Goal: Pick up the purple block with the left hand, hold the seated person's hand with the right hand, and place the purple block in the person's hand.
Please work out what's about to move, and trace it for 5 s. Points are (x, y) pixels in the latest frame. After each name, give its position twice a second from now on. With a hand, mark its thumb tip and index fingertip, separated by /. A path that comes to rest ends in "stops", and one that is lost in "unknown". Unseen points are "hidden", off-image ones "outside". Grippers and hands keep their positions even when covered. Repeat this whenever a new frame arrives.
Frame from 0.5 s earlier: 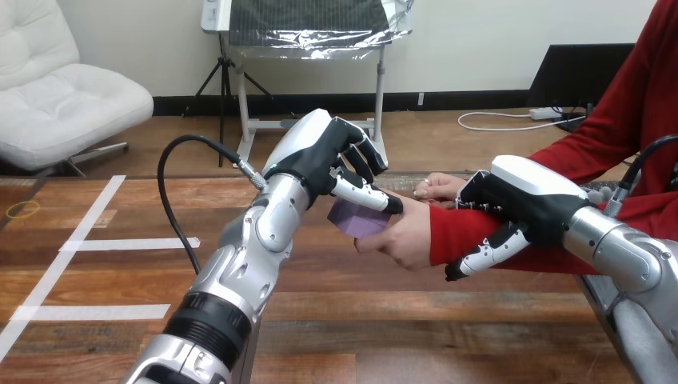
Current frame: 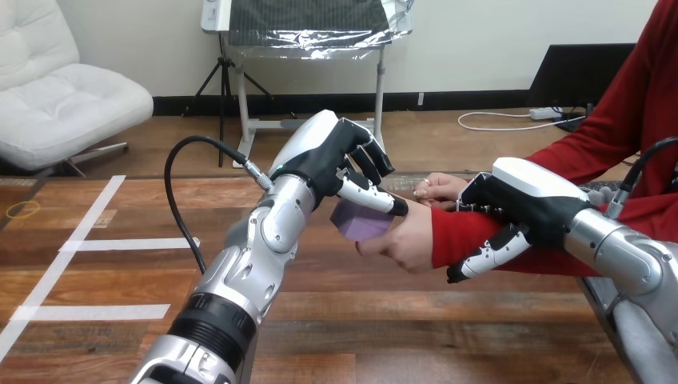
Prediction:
purple block: (361, 217) (360, 220) (359, 223) (358, 224) (358, 226) (361, 233) (377, 255) (414, 275) (444, 264) stops
left robot hand: (404, 209)/(390, 170) (412, 206)/(394, 163) (420, 204)/(399, 156) (436, 184)/(404, 138) (435, 166)/(398, 135) (421, 158)/(384, 139) (404, 157)/(370, 139) (398, 164)/(367, 144) (383, 174)/(364, 146) (356, 196)/(341, 169) (320, 197)/(312, 169)
right robot hand: (451, 275)/(461, 206) (450, 276)/(460, 208) (450, 277)/(458, 209) (445, 278)/(456, 212) (434, 274)/(445, 214) (424, 270)/(431, 217) (421, 266)/(419, 223) (423, 257)/(419, 208) (436, 223)/(438, 155) (449, 193)/(444, 117) (455, 232)/(430, 148)
human hand on the left: (359, 248)/(369, 193) (359, 251)/(366, 195) (358, 254)/(364, 197) (357, 257)/(362, 199) (358, 259)/(362, 202) (362, 265)/(364, 208) (380, 287)/(377, 228) (416, 310)/(414, 250) (435, 300)/(456, 243) stops

